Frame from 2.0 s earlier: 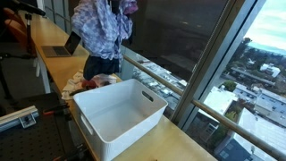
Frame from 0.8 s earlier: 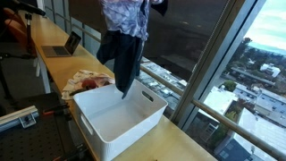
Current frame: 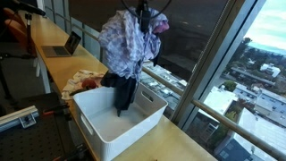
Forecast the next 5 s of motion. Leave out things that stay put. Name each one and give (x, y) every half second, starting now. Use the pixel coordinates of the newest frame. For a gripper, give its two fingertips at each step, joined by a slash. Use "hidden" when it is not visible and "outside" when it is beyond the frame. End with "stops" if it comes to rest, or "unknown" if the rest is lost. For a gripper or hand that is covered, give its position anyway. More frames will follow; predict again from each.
purple checkered shirt: (130, 44) (126, 74) (121, 98) (112, 109) (112, 114) stops
dark navy garment: (123, 83) (126, 103) (130, 113) (130, 116) stops
red and green plush radish: (86, 86) (86, 86) (86, 86) (86, 86) (86, 86) (86, 86) (86, 86) (86, 87) (91, 86) (109, 85) (127, 83)
gripper: (141, 36)/(141, 36) (136, 68)/(136, 68) (129, 91)/(128, 88) (121, 95)/(119, 89) (120, 61)/(116, 57) (100, 62)/(95, 58) (96, 82)/(92, 77) (91, 91)/(89, 86) (92, 86)/(91, 84) (114, 67)/(113, 66) (139, 72)/(138, 70)

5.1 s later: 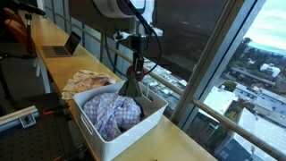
red and green plush radish: (132, 82) (132, 94) (135, 106) stops
pale pink garment: (95, 81) (95, 81) (95, 81) (95, 81) (95, 81) (95, 81) (94, 81) (94, 81) (95, 80) (99, 76) (114, 61)
gripper: (138, 78)/(137, 75) (130, 75)/(128, 70) (109, 63)/(106, 58) (97, 72)/(94, 67) (93, 78)/(90, 72) (92, 85)/(89, 79) (90, 90)/(87, 84) (89, 87)/(87, 85) (92, 80)/(92, 80) (100, 65)/(100, 65) (117, 40)/(117, 40)

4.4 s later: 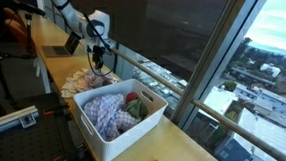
pale pink garment: (96, 79) (111, 64) (126, 49) (135, 34) (135, 48) (133, 66) (130, 88) (124, 111) (124, 114) stops
gripper: (98, 70)/(98, 70) (113, 45)/(113, 45) (134, 15)/(134, 15) outside outside (145, 27)/(145, 27) (139, 48)/(138, 47) (133, 42)/(131, 38) (104, 50)/(100, 45) (85, 67)/(81, 62) (82, 78)/(78, 72)

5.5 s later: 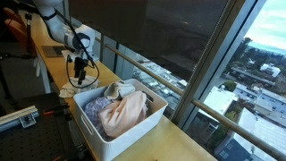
cream cloth: (79, 86) (79, 87) (79, 87) (79, 87) (78, 87) (79, 87) (82, 87) (93, 81) (106, 75) (119, 72) (132, 71)
gripper: (80, 84)/(76, 78) (79, 87)/(75, 81) (82, 85)/(78, 78) (83, 87)/(79, 81) (81, 91)/(77, 85) (81, 89)/(79, 86) (83, 87)/(82, 86) (92, 82)/(91, 81) (114, 64)/(113, 63) (132, 58)/(131, 57) (134, 65)/(134, 63)

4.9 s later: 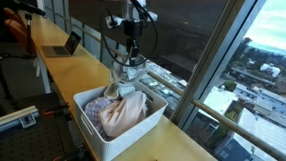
cream cloth: (129, 70) (138, 72) (125, 84) (124, 91) (123, 95) (123, 95) (123, 95) (124, 96) stops
gripper: (132, 64)/(132, 63) (142, 66)/(141, 64) (127, 77)/(126, 76) (119, 88)/(118, 86) (128, 74)/(124, 69) (107, 58)/(103, 55) (103, 74)/(99, 70) (107, 87)/(103, 82) (107, 97)/(102, 92) (106, 98)/(103, 96) (103, 90)/(102, 89)

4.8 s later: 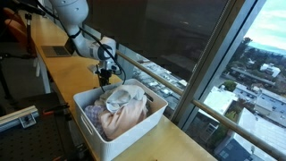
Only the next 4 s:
cream cloth: (124, 98) (124, 98) (124, 98) (123, 99) (119, 104) (116, 110) stops
brown plush animal: (104, 91) (105, 77) (116, 67) (126, 75) (129, 93) (127, 99) (125, 99) stops
gripper: (105, 95)/(103, 94) (104, 79)/(103, 79) (118, 63)/(117, 62) (130, 71)/(129, 70) (126, 99)/(125, 97) (122, 110)/(122, 106) (123, 99)/(121, 89) (123, 81)/(121, 70) (122, 82)/(120, 70)

